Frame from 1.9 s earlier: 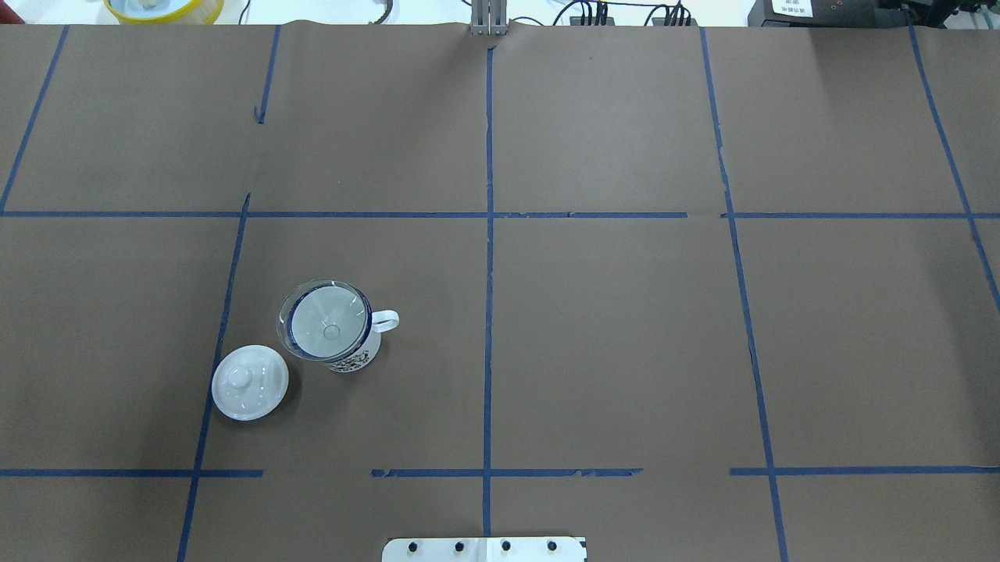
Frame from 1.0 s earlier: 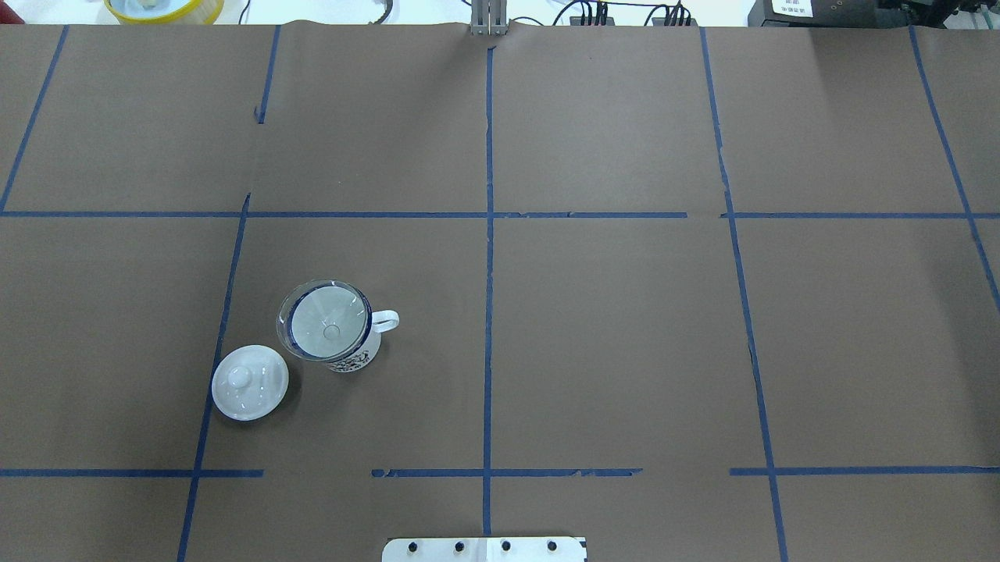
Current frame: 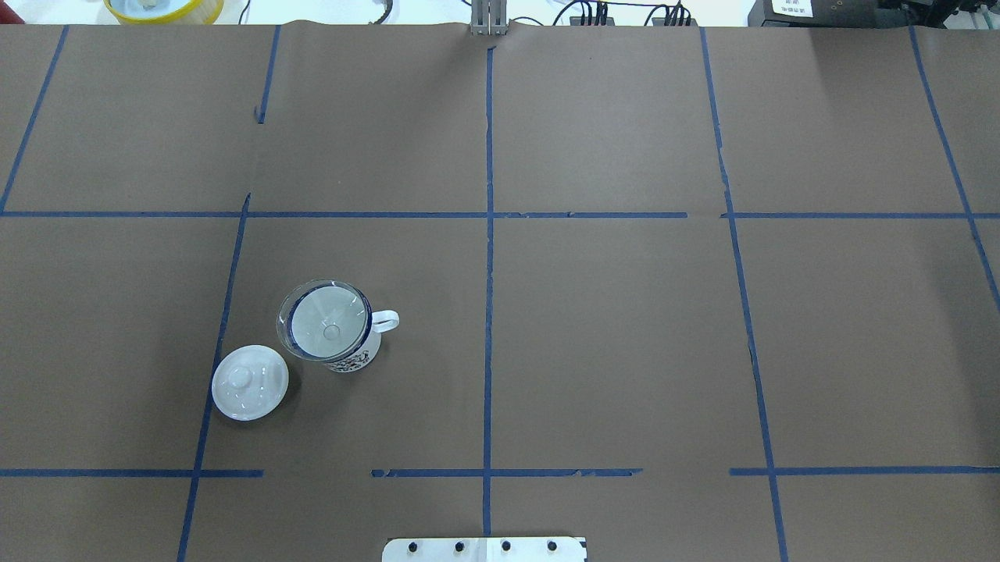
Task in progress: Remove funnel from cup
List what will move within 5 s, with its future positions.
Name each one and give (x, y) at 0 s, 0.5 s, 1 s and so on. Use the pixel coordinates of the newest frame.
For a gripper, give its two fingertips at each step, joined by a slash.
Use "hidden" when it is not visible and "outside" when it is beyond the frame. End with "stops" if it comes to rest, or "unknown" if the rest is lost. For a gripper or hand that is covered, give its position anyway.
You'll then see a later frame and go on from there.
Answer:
clear glass funnel: (325, 322) (325, 322) (325, 322) (325, 322) (325, 322) (319, 296) (309, 251) (301, 205) (310, 156) (319, 116) (319, 134)
robot's left gripper: outside (34, 184)/(89, 184) (222, 223)/(288, 211) (311, 283)/(379, 271) (337, 314)/(398, 306) (365, 315)/(371, 314) (344, 298)/(347, 298) (338, 164)/(341, 162) (338, 68)/(340, 65) (320, 86)/(321, 84) (321, 108)/(322, 104)

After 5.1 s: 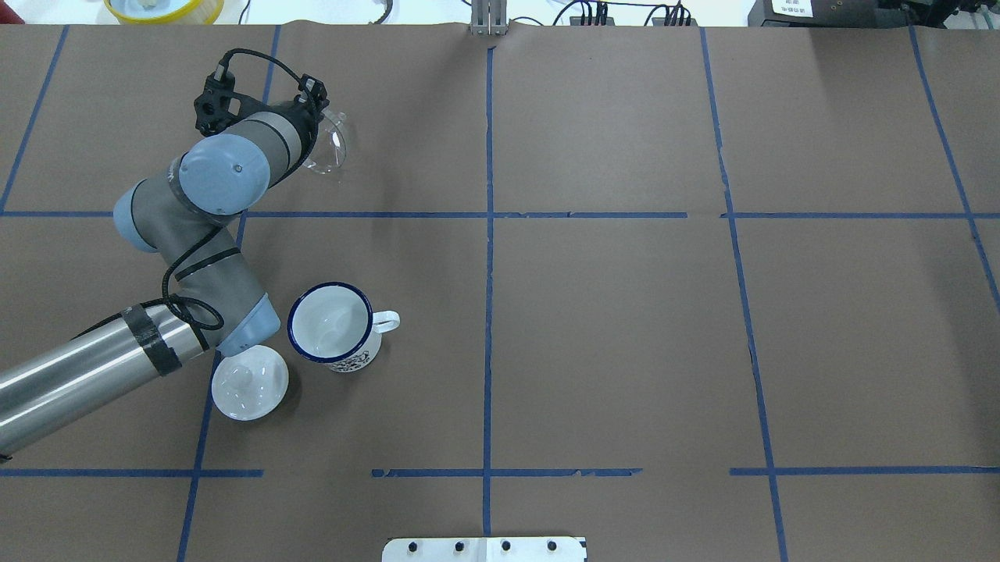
white lid with knob: (250, 382) (250, 382) (250, 382) (250, 382) (250, 382) (250, 382) (250, 382) (250, 382) (250, 382) (249, 382) (246, 357)
robot's left gripper: (319, 112)/(322, 103) (308, 126)/(333, 79) (232, 171)/(283, 148) (187, 249)/(247, 247) (198, 337)/(261, 340) (205, 362)/(267, 366) (212, 366)/(267, 370) (223, 369)/(261, 372) (223, 369)/(261, 372) (232, 370)/(254, 371) (203, 345)/(228, 346)

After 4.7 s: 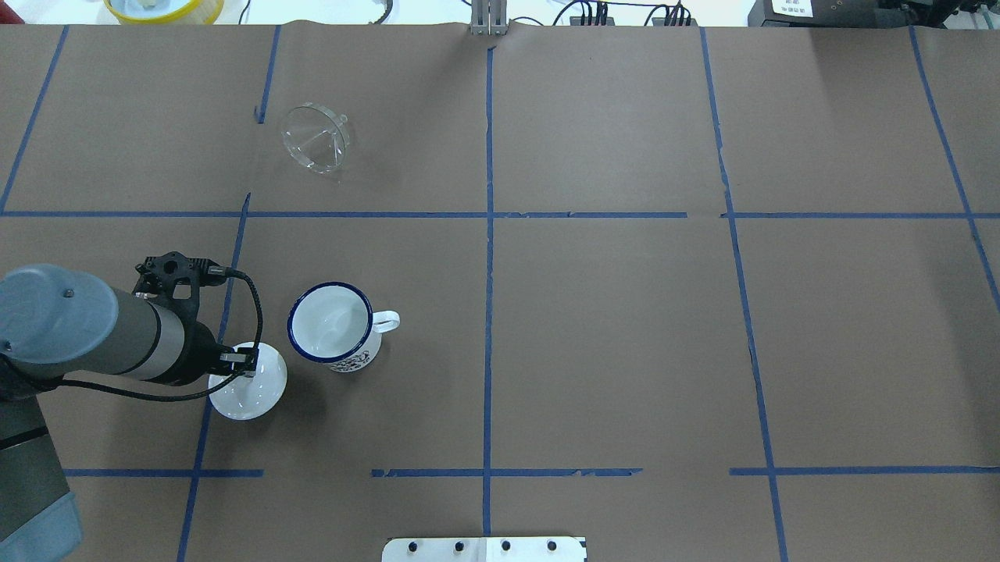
white lid with knob: (247, 381) (245, 341) (265, 308) (307, 308) (323, 319) (327, 320) stops
robot's left gripper: (227, 366)/(251, 367) (187, 325)/(214, 326) (248, 288)/(276, 288) (291, 296)/(317, 294) (303, 304)/(329, 302) (306, 308)/(331, 306) (312, 307)/(337, 305) (312, 307)/(337, 305) (298, 306)/(344, 304) (231, 263)/(300, 270) outside/(28, 204)

